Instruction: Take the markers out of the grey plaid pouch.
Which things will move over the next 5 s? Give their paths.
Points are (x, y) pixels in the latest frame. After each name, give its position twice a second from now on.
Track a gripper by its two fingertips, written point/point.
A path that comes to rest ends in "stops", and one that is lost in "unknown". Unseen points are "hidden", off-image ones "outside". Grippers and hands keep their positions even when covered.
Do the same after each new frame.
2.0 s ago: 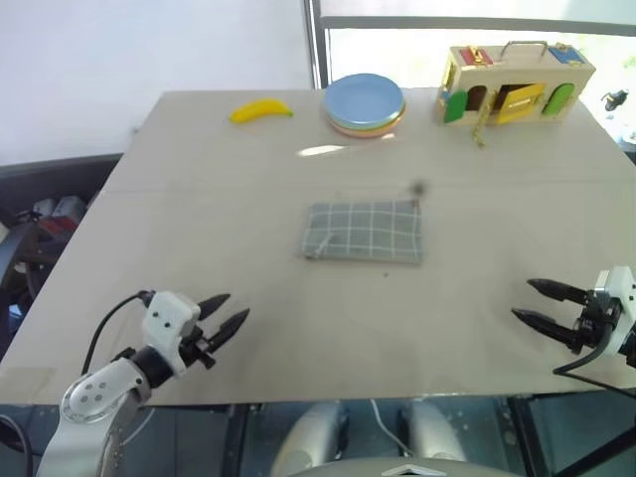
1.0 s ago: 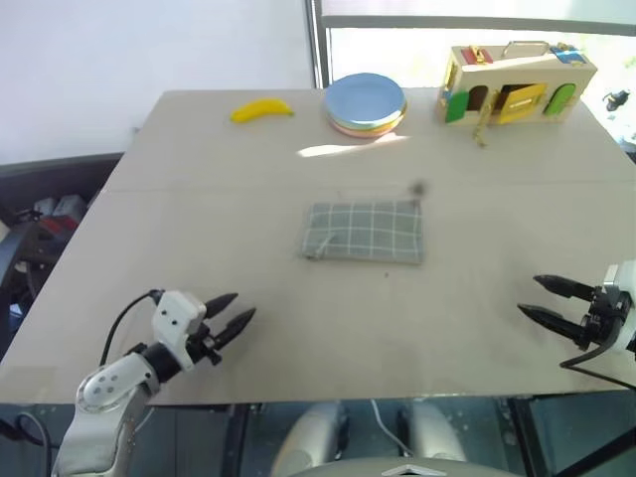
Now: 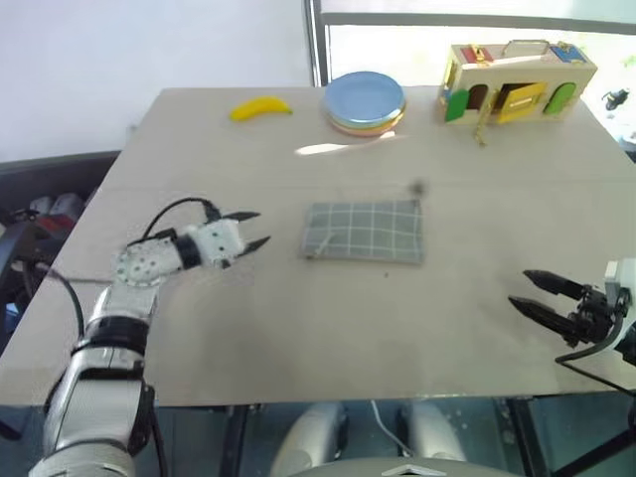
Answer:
grey plaid pouch: (364, 232) (371, 232) (385, 234) (407, 235) (429, 235) (441, 240) (444, 252) (454, 254) (441, 235) (425, 210) (417, 221)
left gripper: (261, 214)/(270, 236) (307, 217)/(303, 249) (338, 217)/(329, 248) (357, 216)/(353, 236) (376, 215)/(376, 224) (390, 219)/(392, 223) (396, 233)/(396, 237) (410, 233)/(407, 237) (389, 221)/(389, 228) (363, 207)/(367, 216) (363, 204)/(368, 209)
right gripper: (523, 271)/(508, 297) (532, 266)/(515, 292) (526, 251)/(506, 274) (497, 221)/(473, 239) (468, 192)/(440, 204) (421, 204)/(401, 211) (394, 217)/(390, 221) (410, 209)/(407, 212) (459, 199)/(458, 207) (517, 187)/(519, 202) (527, 169)/(526, 177)

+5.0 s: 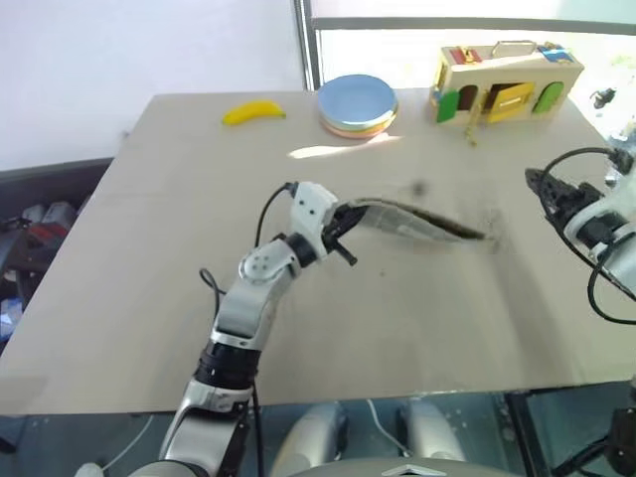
grey plaid pouch: (417, 221) (423, 231) (423, 230) (423, 230) (422, 229) (420, 229) (419, 229) (425, 228) (437, 228) (444, 236) (445, 234)
left gripper: (363, 204)/(368, 209) (374, 208)/(379, 213) (375, 209)/(380, 214) (376, 210)/(381, 215) (378, 211)/(383, 217) (380, 212)/(385, 217) (381, 214)/(386, 219) (385, 216)/(390, 220) (392, 219)/(396, 223) (401, 243)/(406, 249) (402, 244)/(407, 249)
right gripper: (527, 169)/(526, 177) (444, 200)/(440, 204) (438, 217)/(435, 221) (432, 235)/(430, 239) (425, 243)/(423, 247) (411, 236)/(410, 241) (394, 206)/(399, 221) (396, 208)/(404, 223) (417, 215)/(427, 243) (419, 230)/(427, 248) (414, 234)/(419, 243)

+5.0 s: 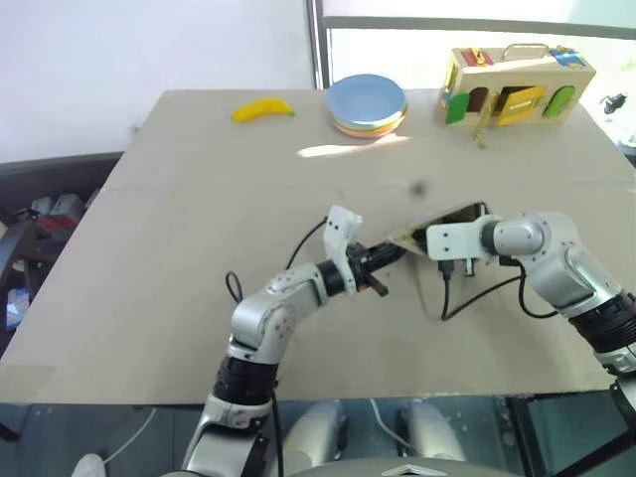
grey plaid pouch: (445, 234) (452, 227) (449, 231) (446, 231) (442, 232) (445, 231) (454, 233) (458, 237) (450, 240) (446, 234) (440, 230)
green marker: hidden hidden (466, 234) (553, 244) (560, 273) (565, 284) (558, 280) (558, 280) (554, 282) (556, 281) (560, 281)
black marker with red cap: hidden hidden hidden (435, 234) (433, 234) (437, 233) hidden hidden hidden hidden (459, 235)
left gripper: (402, 244)/(407, 249) (402, 238)/(407, 243) (399, 237)/(404, 242) (392, 234)/(396, 239) (388, 234)/(392, 239) (390, 234)/(394, 238) (403, 236)/(408, 241) (412, 251)/(417, 256) (410, 253)/(414, 259) (406, 250)/(410, 255) (397, 235)/(402, 241)
right gripper: (414, 234)/(419, 243) (418, 227)/(419, 235) (455, 223)/(454, 240) (551, 235)/(547, 247) (559, 253)/(548, 263) (464, 212)/(468, 221) (422, 225)/(427, 236) (425, 233)/(431, 250) (425, 231)/(433, 253) (429, 231)/(433, 243) (444, 225)/(445, 235)

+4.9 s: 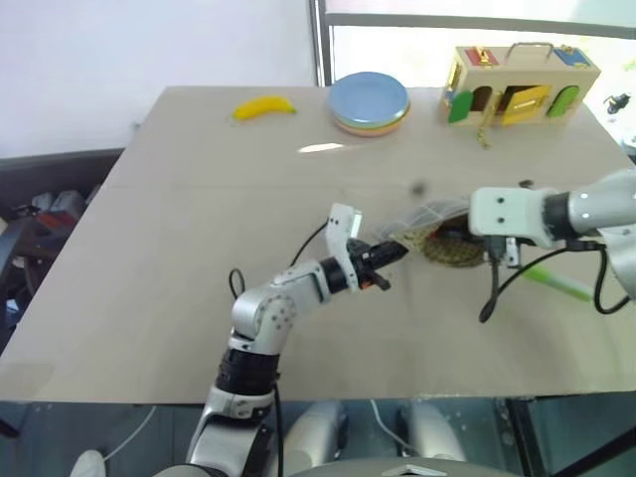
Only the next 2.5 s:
grey plaid pouch: (443, 234) (427, 215) (427, 215) (379, 200) (352, 206) (349, 216)
black marker with red cap: (462, 236) (447, 228) (432, 162) (483, 243) (507, 287) (512, 292)
left gripper: (403, 244)/(408, 250) (373, 198)/(378, 203) (370, 203)/(375, 207) (330, 193)/(335, 197) (304, 207)/(315, 223) (297, 228)/(323, 252)
right gripper: (443, 226)/(444, 236) (448, 222)/(448, 232) (433, 168)/(430, 182) (484, 243)/(481, 254) (503, 263)/(495, 284) (502, 252)/(489, 279)

